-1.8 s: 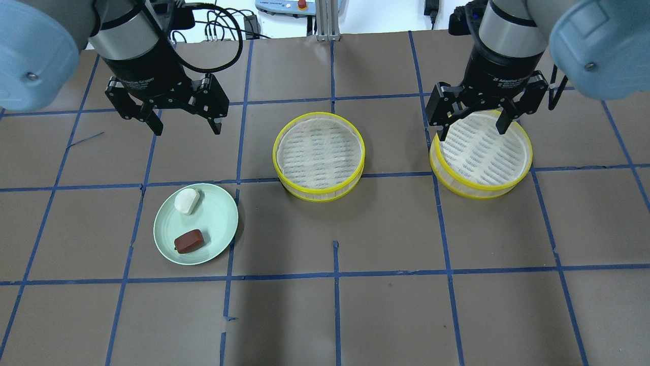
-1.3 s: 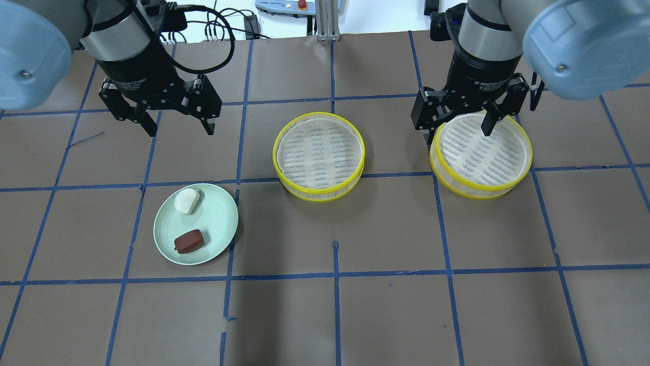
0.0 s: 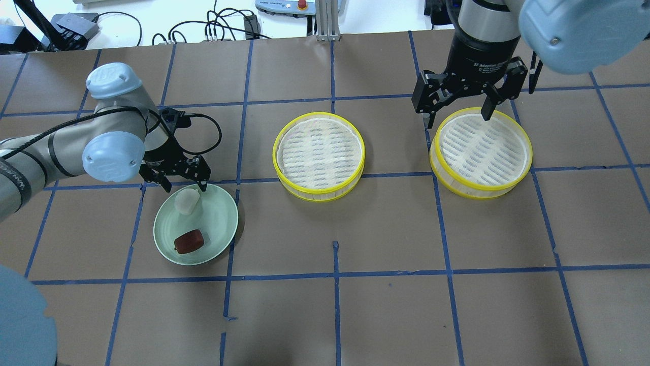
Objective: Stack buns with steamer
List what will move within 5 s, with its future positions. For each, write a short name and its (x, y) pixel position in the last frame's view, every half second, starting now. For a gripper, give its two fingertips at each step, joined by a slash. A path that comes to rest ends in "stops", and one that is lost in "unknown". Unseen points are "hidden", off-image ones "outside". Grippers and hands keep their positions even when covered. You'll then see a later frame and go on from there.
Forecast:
white bun: (187, 200) (183, 204) (179, 200) (186, 170) (268, 161) (316, 157) stops
brown bun: (189, 241) (188, 243) (193, 246) (194, 246) (194, 246) (194, 246) (194, 246) (194, 246) (194, 246) (194, 242) (192, 208)
yellow-rimmed steamer basket: (480, 153) (480, 153) (480, 153) (480, 153) (480, 153) (480, 153) (480, 153) (480, 153) (480, 153) (480, 142) (456, 122)
robot's left gripper: (174, 193)/(205, 192) (184, 202)/(193, 202) (181, 188)/(185, 188) (208, 150)/(213, 149) (286, 149)/(292, 147) (299, 150)/(319, 143) (257, 154)/(291, 148) (205, 203)/(240, 203) (183, 240)/(216, 242) (187, 247)/(207, 248) (192, 216)/(196, 216)
robot's right gripper: (431, 123)/(483, 117) (436, 121)/(488, 115) (433, 120)/(484, 115) (425, 109)/(474, 106) (467, 96)/(517, 92) (536, 95)/(583, 90) (540, 109)/(580, 101) (512, 132)/(547, 129) (509, 140)/(535, 139) (521, 136)/(525, 136) (511, 118)/(515, 118)

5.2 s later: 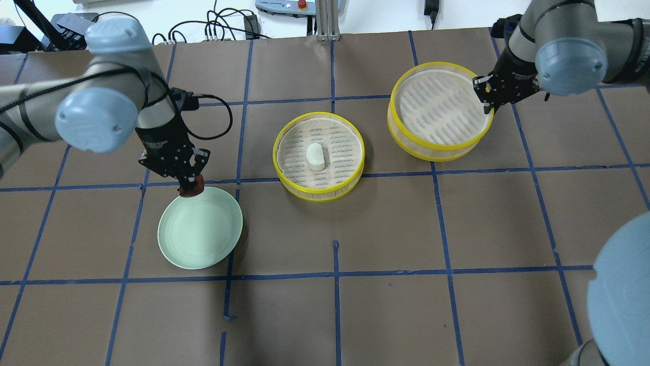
brown bun: (191, 186) (191, 137) (179, 134) (172, 140) (171, 142) (171, 142) (171, 142) (199, 136) (256, 125) (300, 120) (316, 117)
yellow-rimmed steamer basket: (441, 112) (382, 108) (343, 117) (317, 131) (316, 140) stops
robot's left gripper: (191, 191)/(194, 191) (190, 138)/(194, 138) (175, 138)/(179, 138) (168, 144)/(172, 144) (168, 146)/(171, 146) (168, 146)/(171, 146) (168, 146)/(171, 146) (170, 145)/(173, 145) (235, 123)/(238, 123) (308, 125)/(310, 124) (291, 120)/(323, 116)
robot's right gripper: (489, 111)/(492, 111) (428, 112)/(432, 112) (387, 126)/(390, 126) (362, 140)/(365, 141) (363, 153)/(367, 154) (361, 153)/(366, 154) (378, 116)/(414, 122) (462, 95)/(512, 99) (498, 99)/(559, 101) (477, 104)/(535, 103) (470, 100)/(526, 98)

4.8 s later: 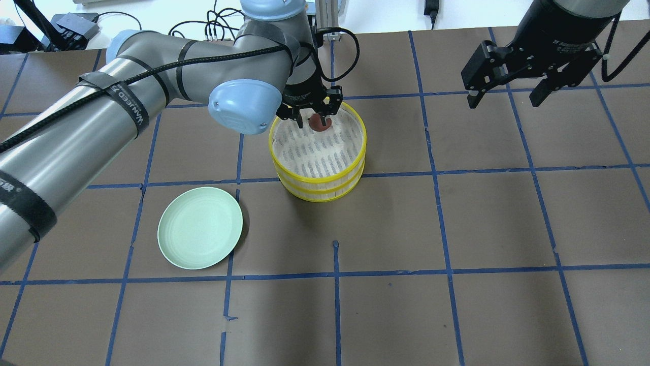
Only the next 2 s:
brown bun: (320, 122) (312, 112) stops
robot's left gripper: (305, 124)/(321, 122) (247, 117)/(295, 112) (184, 142)/(236, 139) (174, 141)/(226, 140) (173, 142)/(225, 140)
robot's right gripper: (473, 103)/(530, 102) (464, 100)/(520, 96) (460, 103)/(515, 98) (462, 105)/(517, 101) (461, 110)/(516, 106)

